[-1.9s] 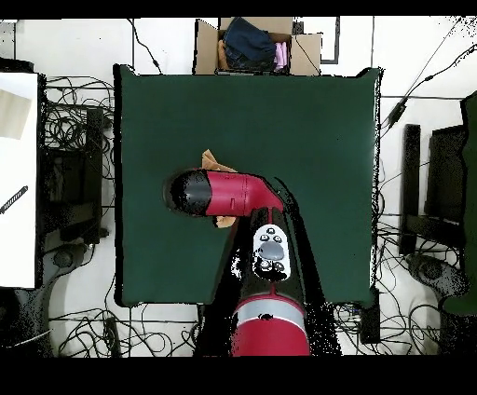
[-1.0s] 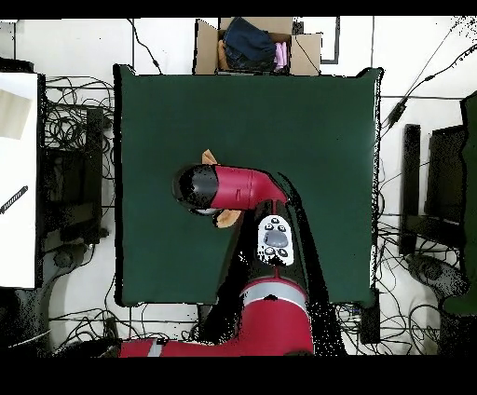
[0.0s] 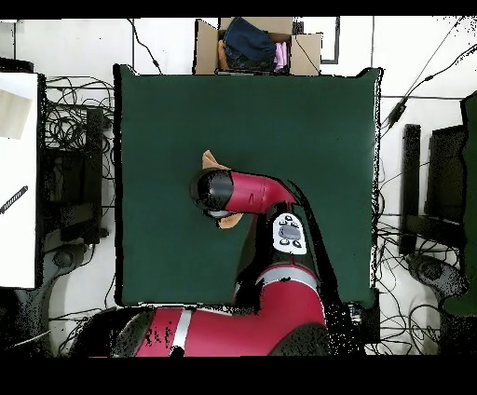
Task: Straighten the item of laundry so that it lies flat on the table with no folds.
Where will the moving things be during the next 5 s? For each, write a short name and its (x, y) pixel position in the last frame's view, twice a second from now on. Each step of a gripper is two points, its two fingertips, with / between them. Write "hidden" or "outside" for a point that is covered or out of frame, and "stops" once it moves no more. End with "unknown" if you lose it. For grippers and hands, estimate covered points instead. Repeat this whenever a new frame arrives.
gripper: (217, 194)/(231, 194) (215, 194)/(229, 194) (215, 194)/(229, 193) (216, 194)/(230, 194) (215, 195)/(229, 194) (215, 195)/(229, 194) (215, 195)/(229, 194) (215, 194)/(229, 194) (215, 194)/(229, 193) (223, 193)/(223, 193) (222, 190)/(222, 190)

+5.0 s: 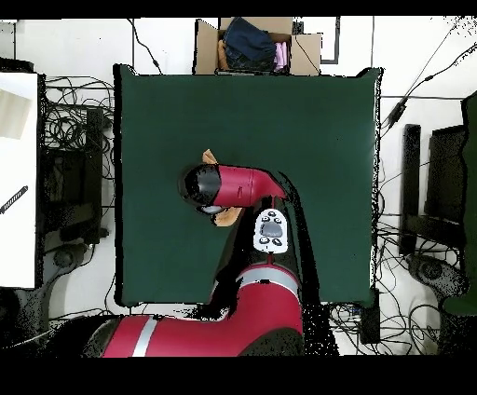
tan towel: (230, 192) (227, 192) (221, 195) (215, 197) (212, 197) (207, 199) (203, 201) (198, 203) (192, 205) (187, 206) (187, 208)
gripper: (222, 190)/(222, 190) (218, 191)/(218, 191) (205, 195)/(205, 195) (195, 201)/(195, 201) (193, 199)/(193, 199) (185, 202)/(185, 202) (180, 209)/(180, 209) (172, 210)/(172, 210) (162, 212)/(162, 212) (155, 214)/(155, 214) (157, 217)/(157, 217)

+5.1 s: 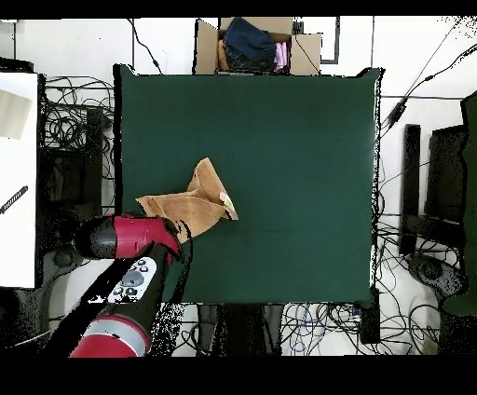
tan towel: (187, 209) (189, 210) (188, 211) (184, 214) (190, 214) (210, 212) (230, 211) (251, 209) (268, 207) (279, 204) (284, 200)
gripper: (158, 218)/(158, 218) (160, 222)/(160, 222) (160, 223)/(160, 223) (155, 229)/(155, 229) (157, 226)/(158, 226) (199, 207)/(199, 207) (248, 206)/(248, 206) (285, 211)/(285, 211) (306, 214)/(307, 214) (316, 210)/(316, 210) (325, 200)/(325, 200)

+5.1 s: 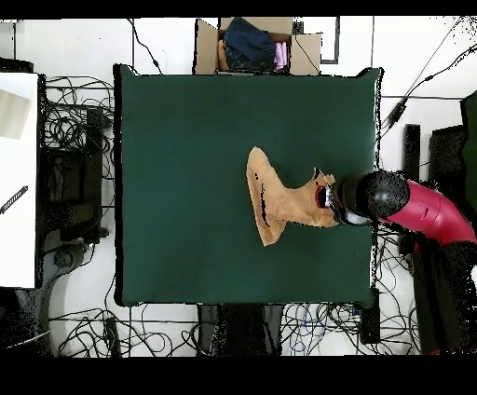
tan towel: (285, 200) (297, 197) (316, 194) (330, 192) (329, 193) (312, 195) (299, 197) (288, 198) (275, 199) (263, 201) (255, 203)
gripper: (327, 198)/(327, 198) (340, 192)/(340, 192) (359, 184)/(359, 184) (378, 178)/(378, 178) (364, 180)/(365, 180) (331, 181)/(331, 181) (297, 190)/(297, 190) (271, 194)/(271, 194) (241, 197)/(242, 197) (222, 204)/(222, 204) (215, 205)/(215, 205)

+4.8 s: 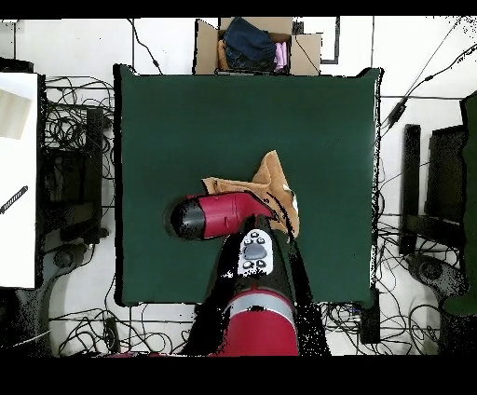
tan towel: (257, 203) (251, 205) (247, 206) stops
gripper: (219, 204)/(219, 204) (213, 209)/(214, 209) (210, 214)/(210, 214) (208, 217)/(209, 216) (208, 216)/(208, 216) (204, 217)/(210, 216) (200, 218)/(213, 216) (199, 220)/(212, 217) (195, 213)/(209, 211) stops

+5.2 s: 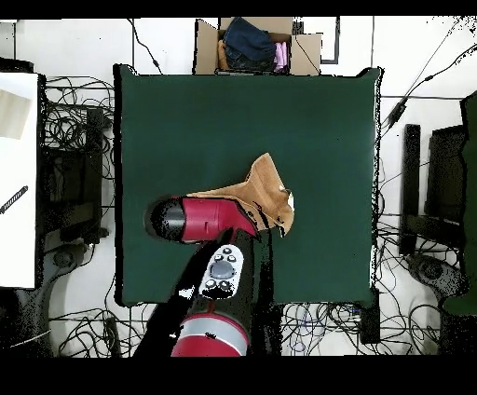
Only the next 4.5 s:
gripper: (204, 210)/(218, 209) (217, 207)/(231, 207) (225, 204)/(240, 204) (236, 204)/(250, 205) (244, 205)/(259, 206) (238, 210)/(253, 210) (229, 213)/(243, 212) (227, 215)/(241, 214) (226, 213)/(241, 212) (232, 209)/(246, 206)

